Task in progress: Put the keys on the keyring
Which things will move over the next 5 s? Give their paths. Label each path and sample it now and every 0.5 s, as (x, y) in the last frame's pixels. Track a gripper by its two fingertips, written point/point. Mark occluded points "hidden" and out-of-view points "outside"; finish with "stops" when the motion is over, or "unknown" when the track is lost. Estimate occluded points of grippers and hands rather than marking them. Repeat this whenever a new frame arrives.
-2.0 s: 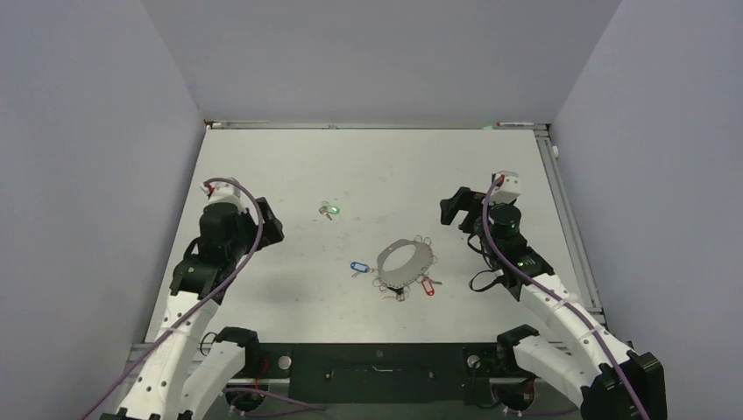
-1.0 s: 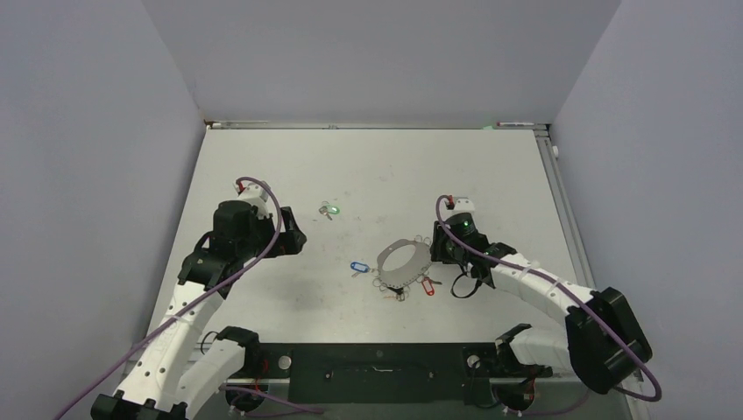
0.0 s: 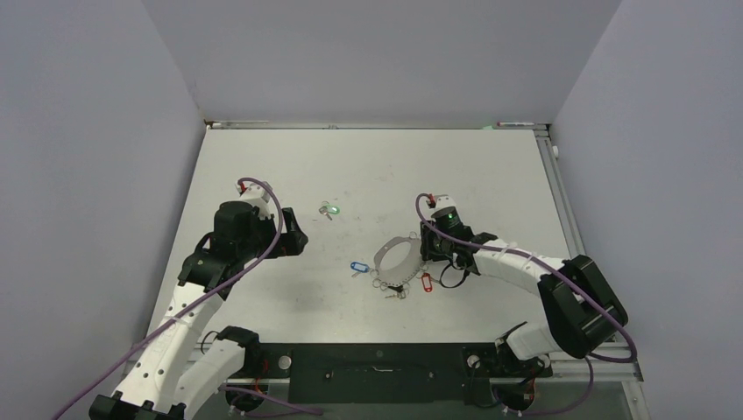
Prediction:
large metal keyring with tagged keys: (398, 262) (398, 262) (397, 261) (397, 261) (398, 261) (398, 261) (398, 261) (398, 260) (397, 260) (405, 252) (416, 242)
robot's left gripper: (271, 240)/(306, 239) (271, 240)/(306, 239) (271, 240)/(306, 239) (271, 241)/(306, 239) (271, 241)/(306, 239) (271, 241)/(306, 239) (271, 241)/(306, 239) (271, 241)/(306, 239) (274, 235)/(307, 234) (296, 217)/(325, 222) (362, 214)/(387, 236)
robot's right gripper: (422, 250)/(433, 249) (423, 245)/(433, 243) (424, 246)/(434, 244) (415, 234)/(428, 232) (420, 230)/(433, 232) (428, 231)/(439, 235) (425, 237)/(433, 240) (426, 236)/(429, 238) (426, 237)/(429, 238) (421, 208)/(424, 209) (431, 206)/(434, 208)

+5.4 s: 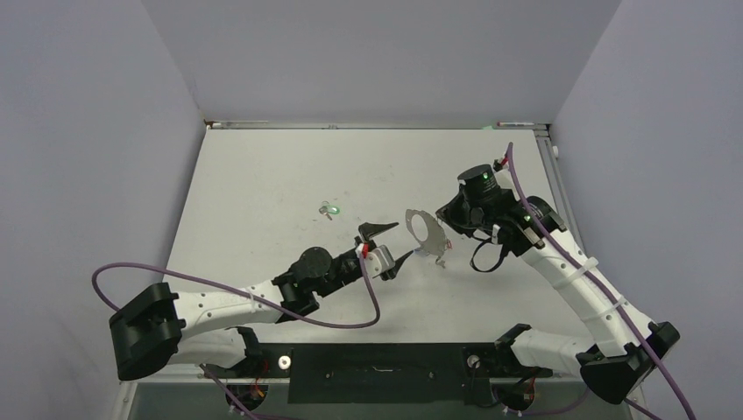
large metal keyring with tagged keys: (426, 233) (421, 238) (416, 240) (414, 237) (411, 231) (403, 242) (377, 259) (329, 273) (352, 278) (336, 289) (326, 280)
robot's left gripper: (398, 223)/(412, 248) (420, 221)/(429, 240) (424, 218)/(430, 230) (427, 217)/(429, 220) (422, 215)/(424, 217) (408, 224)/(410, 227) (377, 240)/(379, 243) (329, 248)/(331, 251) (342, 275)/(343, 279) (339, 279)/(340, 282) (327, 263)/(329, 266)
robot's right gripper: (438, 213)/(441, 216) (435, 216)/(437, 218) (430, 217)/(432, 220) (429, 214)/(431, 217) (414, 201)/(434, 222) (429, 195)/(453, 203) (408, 215)/(437, 199) (401, 214)/(430, 196) (379, 211)/(406, 194) (350, 195)/(375, 180) (331, 181)/(351, 176)

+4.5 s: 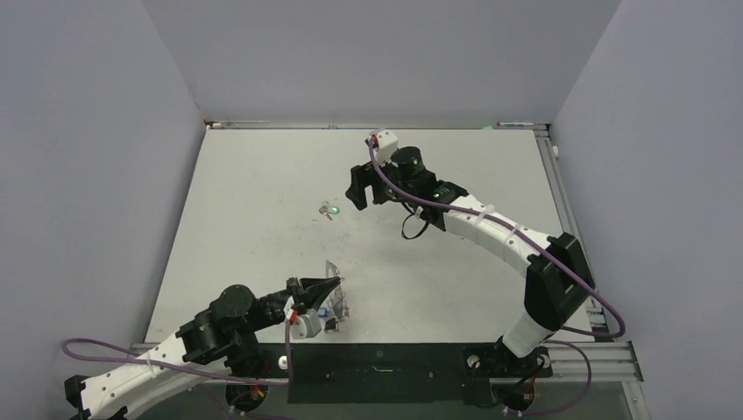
large metal keyring with tagged keys: (334, 290) (326, 279) (335, 274) (333, 276) (332, 275) (339, 279) (333, 276) (342, 279) stops
key with green tag: (329, 210) (329, 210) (329, 210) (328, 215) (328, 217) (355, 232) (389, 252) stops
robot's left gripper: (339, 278)/(340, 281) (327, 263)/(328, 265) (328, 261)/(330, 264) (332, 259)/(333, 262) (333, 261)/(335, 264) (334, 262)/(335, 265) stops
robot's right gripper: (348, 194)/(373, 180) (330, 184)/(348, 179) (331, 203)/(341, 192) (323, 213)/(329, 205) (319, 215)/(325, 210) (358, 231)/(365, 227) (384, 239)/(397, 233) (382, 250)/(395, 242) (382, 255)/(392, 249) (381, 252)/(390, 246) (381, 249)/(387, 245)

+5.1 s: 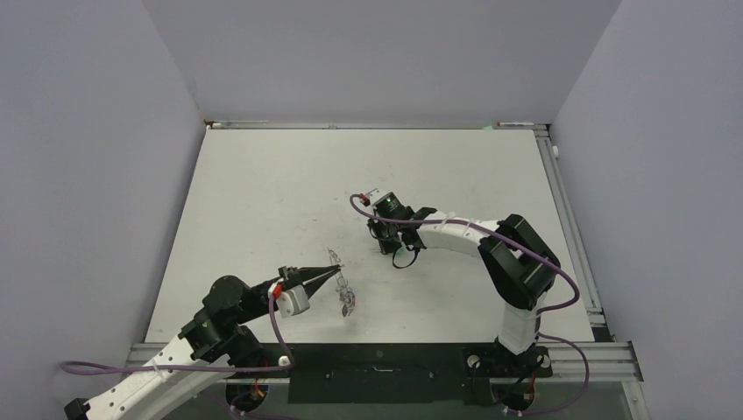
large metal keyring with tagged keys: (341, 280) (341, 280) (341, 279) (343, 281) (345, 288) (343, 289) (347, 297) (351, 303) (351, 311) (347, 303) (347, 305)
key with green tag: (391, 251) (389, 249) (386, 245) (385, 247) (383, 259) (385, 261) (378, 270) (371, 284) (363, 290) (361, 300) (351, 310)
robot's left gripper: (339, 265)/(340, 268) (339, 265)/(340, 268) (339, 265)/(340, 268) (341, 268)/(342, 271) (343, 274)/(344, 278) (342, 276)/(343, 279) (345, 284)/(346, 287) (348, 293)/(348, 296) (349, 302)/(349, 305) (344, 296)/(344, 299) (345, 296)/(345, 299)
robot's right gripper: (382, 247)/(385, 245) (384, 246)/(386, 245) (382, 242)/(385, 240) (385, 245)/(388, 243) (384, 254)/(385, 251) (389, 256)/(390, 253) (380, 267)/(381, 264) (375, 282)/(376, 279) (365, 286)/(366, 283) (365, 294)/(365, 292) (356, 310)/(356, 307)

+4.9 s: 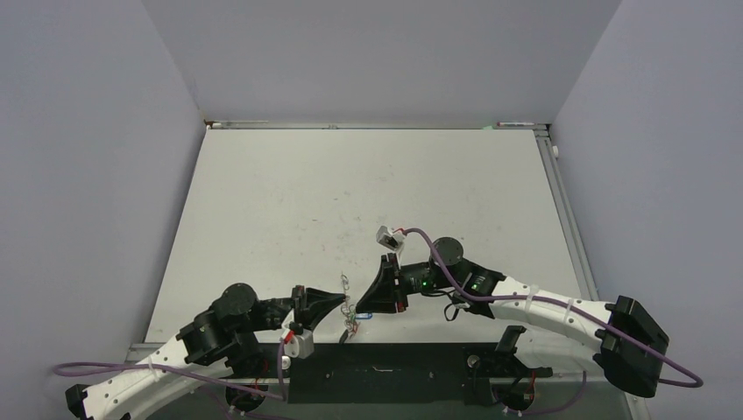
key with green tag: (352, 310) (349, 310) (350, 310) (350, 308) (351, 307) (351, 307) (351, 306) (351, 304) (353, 295) (353, 286) (352, 288)
robot's right gripper: (356, 309)/(356, 306) (353, 305)/(353, 303) (353, 303)/(353, 301) (351, 300)/(352, 298) (353, 301)/(353, 299) (354, 300)/(355, 297) (353, 298)/(354, 296) (352, 303)/(358, 288) (367, 279)/(373, 263) (358, 277)/(359, 272) (350, 274)/(352, 270)

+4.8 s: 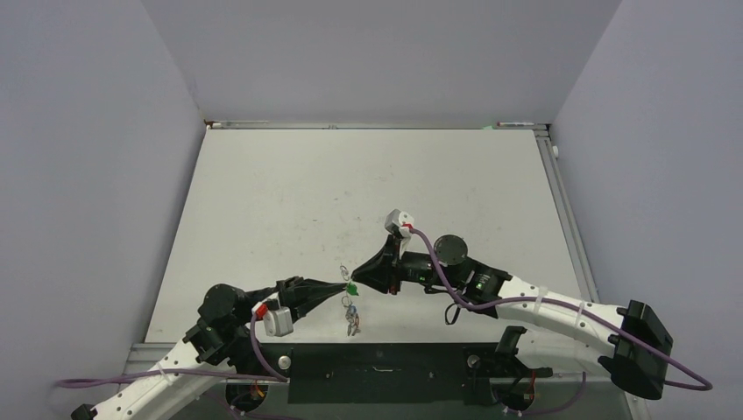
robot's right gripper: (351, 276)/(353, 272) (356, 269)/(359, 260) (356, 274)/(358, 267) (348, 280)/(349, 274) (346, 279)/(349, 271) (363, 292)/(365, 278) (352, 294)/(352, 280) (349, 289)/(349, 277) (342, 288)/(342, 276) stops

